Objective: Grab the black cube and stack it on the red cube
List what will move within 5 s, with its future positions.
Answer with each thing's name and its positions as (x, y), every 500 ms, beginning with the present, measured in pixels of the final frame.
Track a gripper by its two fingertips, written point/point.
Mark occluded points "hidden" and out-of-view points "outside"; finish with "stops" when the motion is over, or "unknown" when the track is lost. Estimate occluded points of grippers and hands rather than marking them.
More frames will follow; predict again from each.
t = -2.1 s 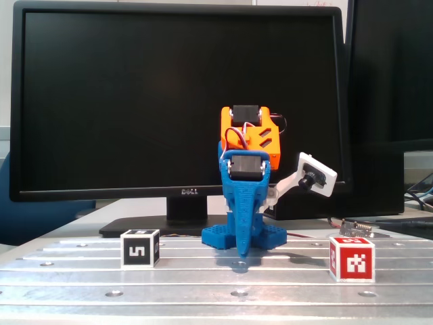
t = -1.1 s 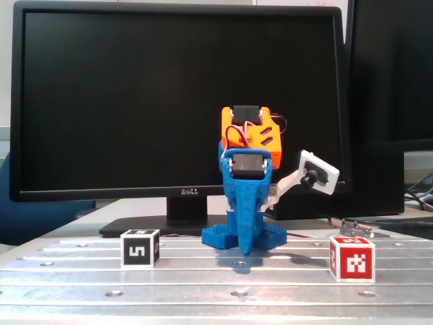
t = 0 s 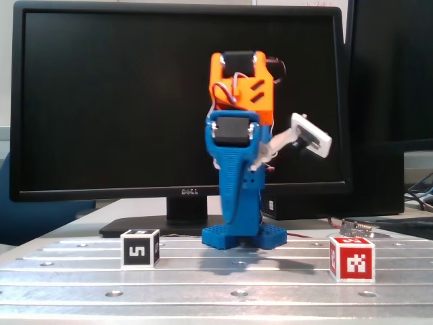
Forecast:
blue robot gripper: (229, 222)/(228, 224) (179, 203)/(178, 204) (145, 198)/(144, 199) (132, 200)/(131, 200) (147, 204)/(145, 204) (147, 206)/(132, 210) (147, 222)/(130, 230) (149, 241)/(134, 251) (147, 248)/(133, 259) (147, 252)/(135, 263) (145, 253)/(137, 263)

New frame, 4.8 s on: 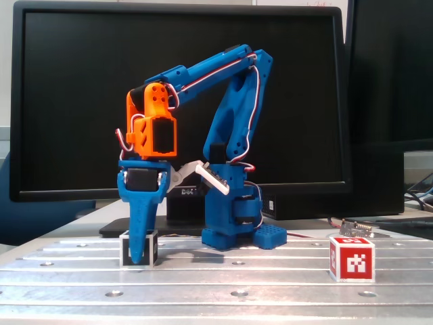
black cube with white markers: (139, 249) (139, 248) (140, 235) (176, 219) (244, 211) (304, 208) (329, 207) (346, 206) (350, 215) (352, 218) (353, 220)
blue robot gripper: (145, 253)/(136, 263) (144, 253)/(139, 262) (142, 240)/(142, 248) (168, 224)/(185, 232) (224, 219)/(266, 222) (284, 216)/(330, 218) (308, 215)/(355, 216) (324, 215)/(370, 214) (327, 221)/(375, 223) (329, 224)/(377, 226) (330, 226)/(377, 228)

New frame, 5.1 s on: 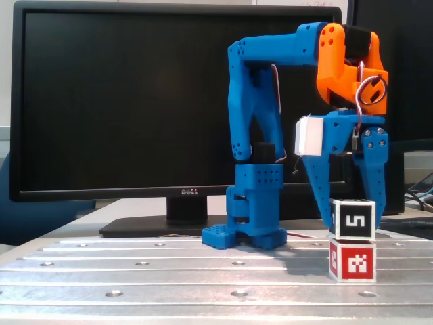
blue robot gripper: (329, 227)/(377, 229) (329, 227)/(377, 229) (329, 227)/(377, 229) (330, 228)/(378, 231) (330, 229)/(380, 232) (330, 225)/(388, 226) (309, 205)/(374, 203) (258, 171)/(324, 167) (234, 195)/(261, 193) (232, 216)/(236, 221) (228, 218)/(227, 221)

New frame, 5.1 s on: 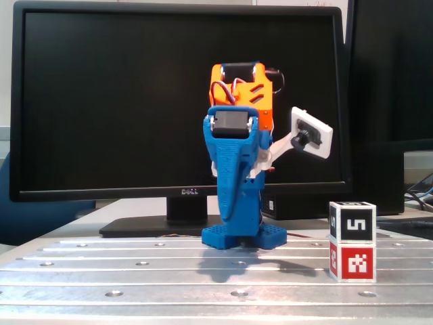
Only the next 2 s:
blue robot gripper: (227, 217)/(225, 219) (227, 221)/(226, 221) (228, 230)/(227, 232) (244, 248)/(244, 251) (243, 254)/(243, 257)

